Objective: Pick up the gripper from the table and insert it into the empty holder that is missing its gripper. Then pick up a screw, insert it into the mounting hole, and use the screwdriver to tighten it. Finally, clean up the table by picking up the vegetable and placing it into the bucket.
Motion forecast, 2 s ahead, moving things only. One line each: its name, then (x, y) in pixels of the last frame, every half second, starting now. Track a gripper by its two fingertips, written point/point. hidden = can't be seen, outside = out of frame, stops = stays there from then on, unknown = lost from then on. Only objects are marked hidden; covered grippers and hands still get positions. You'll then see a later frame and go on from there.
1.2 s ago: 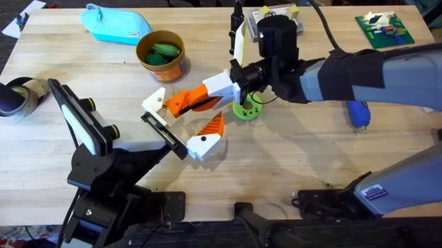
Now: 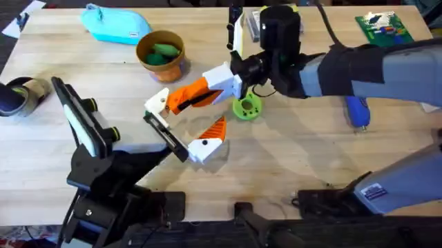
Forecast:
right gripper: (176, 103)/(175, 112) (170, 104)/(170, 114) (165, 106)/(165, 115) (162, 107)/(162, 116) (163, 110)/(165, 118)

